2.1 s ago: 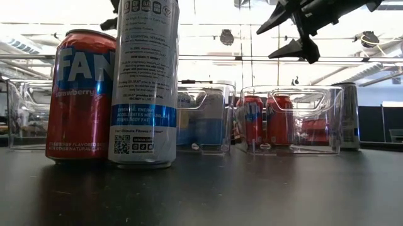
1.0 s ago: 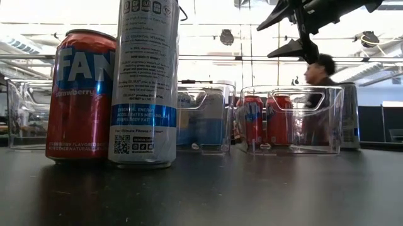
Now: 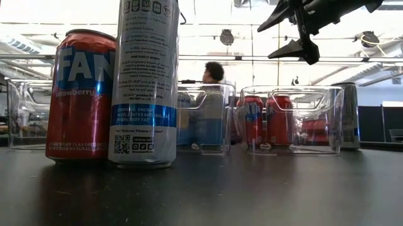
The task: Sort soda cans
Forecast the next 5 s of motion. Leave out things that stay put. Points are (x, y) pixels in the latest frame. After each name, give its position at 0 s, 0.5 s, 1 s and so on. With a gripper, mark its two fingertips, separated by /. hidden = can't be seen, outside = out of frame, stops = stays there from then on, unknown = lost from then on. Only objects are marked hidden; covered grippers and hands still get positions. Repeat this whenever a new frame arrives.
robot's left gripper: (144, 71)/(160, 66) (147, 87)/(163, 83) (147, 88)/(163, 85) (151, 83)/(167, 79) (147, 86)/(162, 84) (146, 95)/(161, 93) (144, 96)/(159, 94) (146, 96)/(159, 94) (144, 79)/(157, 75) (128, 49)/(140, 41) (85, 36)/(100, 29)

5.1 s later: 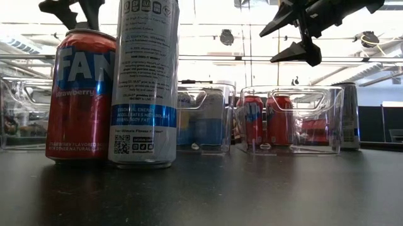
clear plastic bin: (54, 115) (59, 115) (75, 116) (90, 117) (93, 117) stops
robot's left gripper: (81, 39)/(96, 32) (97, 78)/(114, 74) (117, 92)/(134, 90) (131, 88)/(146, 84) (134, 89)/(150, 85) (137, 92)/(153, 88) (138, 92)/(155, 88) (136, 92)/(157, 87) (137, 88)/(157, 79) (148, 61)/(166, 51) (152, 58)/(170, 47)

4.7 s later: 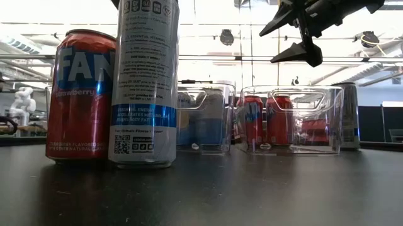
robot's left gripper: (151, 59)/(170, 48) (149, 58)/(168, 49) (151, 58)/(171, 48) (151, 63)/(171, 51) (148, 80)/(169, 72) (150, 95)/(171, 89) (146, 103)/(168, 100) (147, 116)/(168, 115) (150, 117)/(166, 116) (150, 117)/(166, 116) (152, 95)/(168, 92)

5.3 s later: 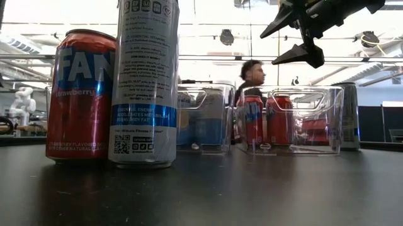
red Fanta can: hidden hidden (217, 1) (225, 28) (222, 61) (212, 93) (217, 103) (228, 106) (232, 107) stops
robot's left gripper: (158, 66)/(172, 59) (187, 13)/outside outside (219, 15)/outside (207, 70)/(209, 51) (211, 93)/(216, 80) (213, 94)/(227, 78) (218, 94)/(238, 73) (212, 58)/(235, 23) outside outside
robot's right gripper: (259, 37)/(270, 62) (259, 37)/(270, 62) (262, 45)/(274, 68) (268, 55)/(280, 75) (267, 54)/(281, 76) (267, 54)/(281, 76) (267, 53)/(281, 76) (268, 52)/(282, 75) (271, 56)/(284, 78) stops

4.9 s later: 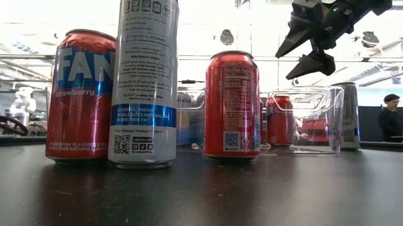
white and blue Celsius can: hidden hidden hidden hidden hidden hidden hidden hidden hidden (9, 16) (64, 28)
robot's left gripper: outside outside outside outside outside outside outside outside outside outside (64, 7)/outside
robot's right gripper: (274, 57)/(284, 78) (272, 56)/(284, 78) (267, 57)/(279, 79) (266, 61)/(279, 82) stops

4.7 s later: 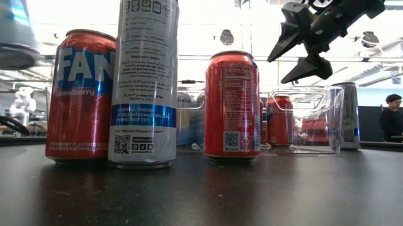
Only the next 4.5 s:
white and blue Celsius can: (9, 16) (101, 36) hidden hidden hidden hidden hidden hidden hidden hidden
robot's left gripper: outside (91, 29)/(106, 20) (119, 73)/(121, 71) (123, 94)/(127, 92) (124, 95)/(127, 95) (127, 95)/(131, 94) (127, 101)/(132, 100) (126, 101)/(132, 100) (126, 101)/(132, 101) (122, 100)/(130, 100)

